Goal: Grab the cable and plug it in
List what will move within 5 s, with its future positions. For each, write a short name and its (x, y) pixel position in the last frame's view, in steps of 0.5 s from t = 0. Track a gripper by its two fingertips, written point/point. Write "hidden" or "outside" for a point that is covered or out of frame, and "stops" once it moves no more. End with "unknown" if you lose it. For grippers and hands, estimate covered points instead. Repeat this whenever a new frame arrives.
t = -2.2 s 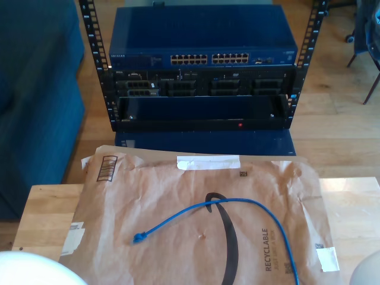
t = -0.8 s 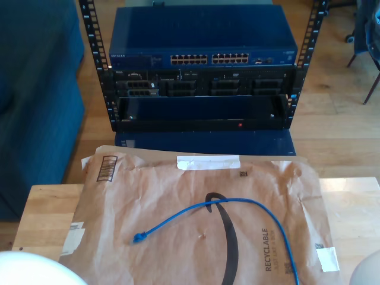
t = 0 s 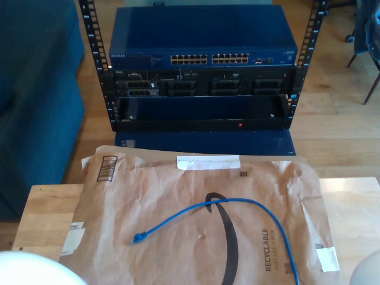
robot's left gripper: outside outside outside outside outside outside/(13, 264) outside/(16, 265) outside/(18, 268) stops
robot's right gripper: outside outside outside outside (329, 168)/(351, 201) (222, 170)/(241, 200) (179, 180)/(194, 209) (146, 210)/(161, 240) (141, 223)/(155, 252) (146, 218)/(156, 242) (147, 221)/(155, 240)

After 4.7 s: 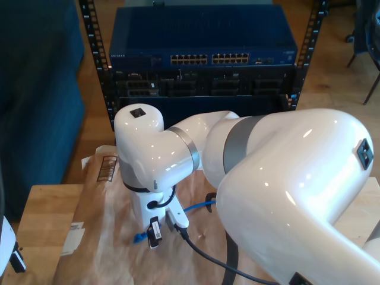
blue ethernet cable: (242, 200) (242, 200) (242, 200) (245, 199) (263, 196) (281, 193) (300, 189) (283, 183) (271, 180) (258, 179) (249, 181)
robot's left gripper: outside/(18, 269) outside/(18, 269) outside/(18, 269) outside/(18, 269) (59, 261)/(66, 225) (108, 212)/(112, 178) (152, 199)/(158, 165) (176, 153)/(179, 120) (182, 133)/(185, 99) (192, 120)/(195, 85) (191, 122)/(194, 86)
robot's right gripper: (146, 219)/(155, 240) (147, 223)/(154, 240) (147, 226)/(151, 236) (151, 227)/(153, 231) (210, 173)/(211, 177) (234, 159)/(234, 164) (236, 152)/(237, 157) (227, 131)/(227, 135) (226, 112)/(226, 117) (225, 108)/(225, 113) (222, 112)/(222, 117)

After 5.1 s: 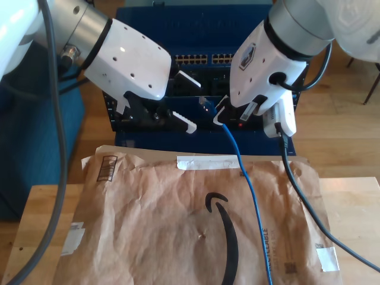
blue ethernet cable: (248, 181) (248, 183) (245, 185) (243, 188) (243, 188) (245, 189) (246, 190) (256, 187) (243, 180) (262, 153) (293, 144)
robot's left gripper: (190, 124)/(194, 88) (189, 127)/(194, 92) (183, 132)/(188, 102) (181, 125)/(183, 106) (182, 122)/(184, 107) (183, 122)/(185, 108) (184, 121)/(185, 111) (183, 121)/(183, 116) (170, 104)/(170, 100) (168, 93)/(168, 90) (173, 75)/(174, 73)
robot's right gripper: (221, 113)/(221, 118) (216, 117)/(216, 120) (211, 118)/(211, 121) (208, 122)/(208, 125) (208, 124)/(208, 127) (205, 126)/(205, 129) (205, 126)/(205, 129) (205, 126)/(205, 130) (211, 91)/(212, 132) (223, 32)/(229, 90) (220, 16)/(227, 86)

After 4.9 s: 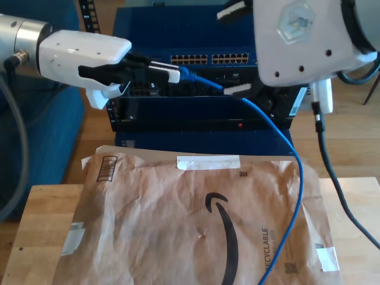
blue ethernet cable: (289, 144) (311, 142) (311, 134) (307, 136) (303, 139) (301, 145) (302, 146) (309, 142) (303, 148) (314, 139) (332, 140)
robot's left gripper: (173, 77)/(174, 75) (167, 66)/(170, 64) (162, 57)/(166, 55) (156, 57)/(161, 55) (157, 61)/(161, 59) (156, 65)/(161, 64) (156, 65)/(161, 64) (159, 66)/(164, 65) (159, 67)/(164, 65) (143, 65)/(166, 60) (121, 53)/(150, 52)
robot's right gripper: (227, 19)/(234, 87) outside/(207, 73) (200, 2)/(207, 85) (193, 13)/(202, 92) (183, 26)/(190, 86) (186, 32)/(189, 71) (183, 42)/(186, 76) (182, 47)/(185, 71) (179, 54)/(181, 74) (177, 61)/(178, 70) (160, 75)/(161, 84)

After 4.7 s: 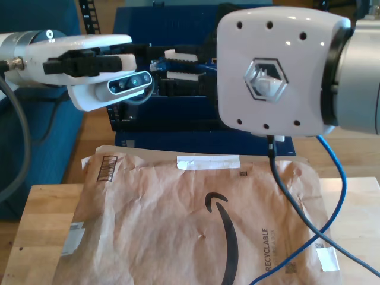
blue ethernet cable: (318, 135) (341, 143) (365, 151) (370, 163) (365, 166) (362, 168) (361, 170) (359, 171) (358, 168) (360, 170) (364, 176)
robot's left gripper: (132, 65)/(170, 58) (110, 51)/(132, 50) (71, 110)/(81, 97) outside outside outside outside outside outside stops
robot's right gripper: (175, 60)/(176, 69) (164, 74)/(166, 82) (251, 101)/(252, 107) (260, 134)/(260, 138) (253, 141)/(253, 145) (251, 141)/(251, 145) (250, 143)/(250, 146) (248, 143)/(248, 147) (250, 137)/(250, 141) (256, 139)/(256, 143) (264, 134)/(264, 138)

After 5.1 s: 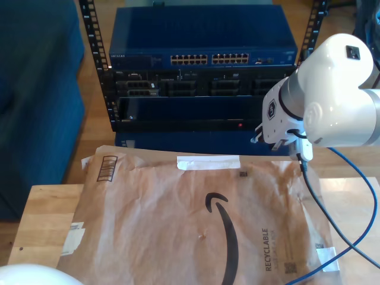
blue ethernet cable: (365, 178) (365, 179) (363, 176) (361, 173) (353, 170) (344, 167) (339, 168) (331, 170) (324, 169) (322, 169) (328, 162)
robot's right gripper: (263, 133)/(263, 137) (265, 131)/(265, 135) (258, 114)/(258, 118) (246, 123)/(247, 127) (240, 102)/(241, 106) (234, 93)/(234, 97) (229, 90)/(230, 95) (233, 91)/(233, 95) (230, 98)/(230, 102) (229, 90)/(229, 95) (254, 87)/(253, 91)

